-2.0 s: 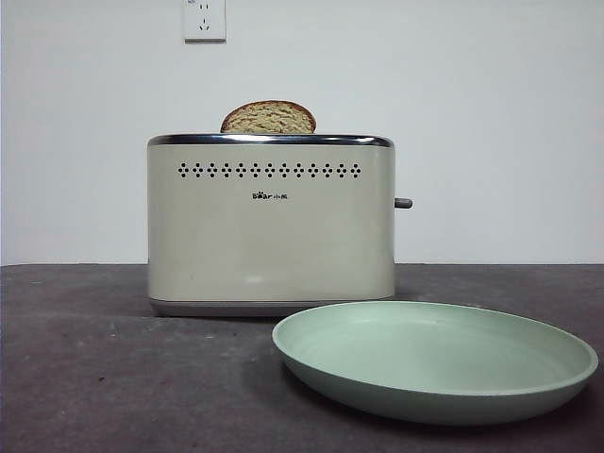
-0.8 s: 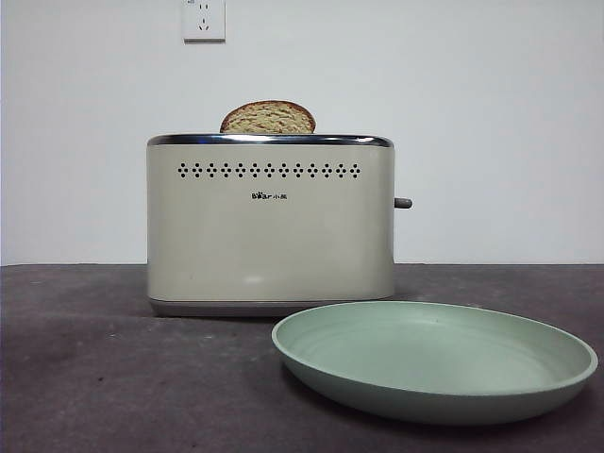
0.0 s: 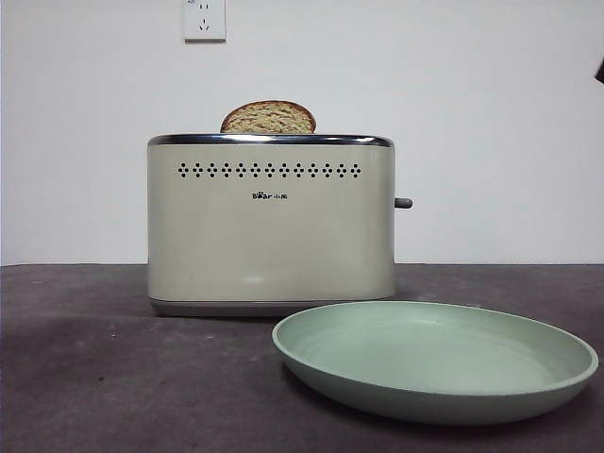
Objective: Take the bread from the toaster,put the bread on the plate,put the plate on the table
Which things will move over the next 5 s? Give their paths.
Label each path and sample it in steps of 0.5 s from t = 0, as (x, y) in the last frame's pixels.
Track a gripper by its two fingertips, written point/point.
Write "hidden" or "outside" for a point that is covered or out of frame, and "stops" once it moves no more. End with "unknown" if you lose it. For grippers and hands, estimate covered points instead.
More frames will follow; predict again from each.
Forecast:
slice of bread: (269, 159) (269, 159) (269, 159) (269, 159) (269, 159) (269, 159) (269, 158) (271, 151) (270, 78) (250, 0) (209, 3)
left gripper: outside outside outside (61, 33)/(80, 0) (127, 41)/(154, 17) (195, 82)/(231, 58) (239, 123)/(282, 107) (266, 116)/(273, 118) (266, 46)/(272, 48) outside outside
right gripper: (598, 80)/(602, 109) (569, 101)/(602, 129) (538, 181)/(600, 209) (532, 194)/(595, 221) (531, 196)/(594, 224) (531, 196)/(594, 224) (531, 196)/(594, 224) (531, 196)/(594, 224) (531, 196)/(593, 223) (524, 192)/(585, 218) (523, 194)/(585, 220)

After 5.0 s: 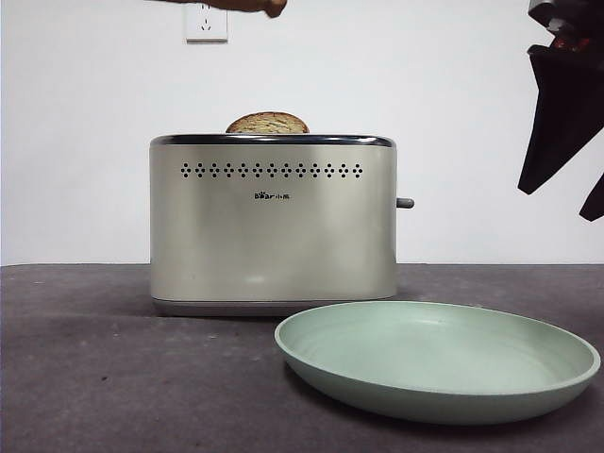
slice of bread: (212, 0) (130, 63) (113, 67) (136, 48) (189, 70) (216, 206) (234, 228) (252, 285) (263, 345) (265, 372) (265, 372)
light green plate: (434, 360) (434, 360) (434, 360) (409, 347) (277, 288) (255, 291) (247, 275) (256, 309) (265, 354) (269, 380) (269, 380)
left gripper: outside outside outside outside outside (208, 165)/(223, 152) (206, 172)/(260, 121) (226, 107)/(276, 49) (242, 58)/(280, 1) outside outside
right gripper: (524, 192)/(585, 218) (515, 244)/(575, 265) (514, 329)/(553, 337) (493, 308)/(504, 312) (396, 245)/(408, 250) (379, 239)/(389, 245) (375, 236)/(385, 242) (379, 262)/(389, 268) (381, 308)/(391, 313) (380, 309)/(410, 323) (402, 151)/(438, 178)

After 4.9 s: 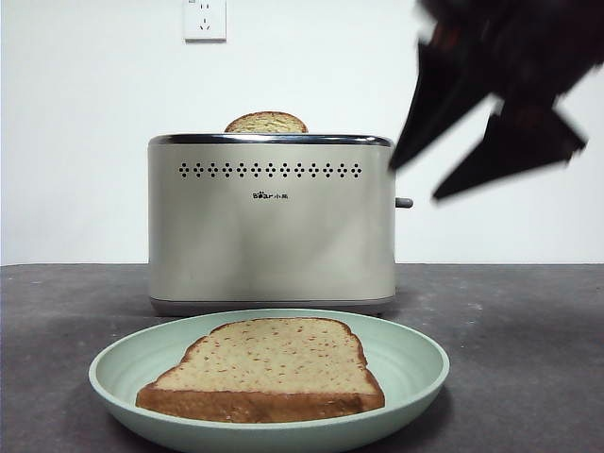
right gripper: (393, 168)/(435, 198) (439, 89)/(451, 101) (441, 90)/(452, 102) (442, 92)/(452, 102) (442, 92)/(452, 102) (442, 92)/(452, 102) (442, 92)/(452, 102) (442, 92)/(452, 102) (442, 92)/(452, 102) (442, 92)/(452, 102) (471, 47)/(481, 58)

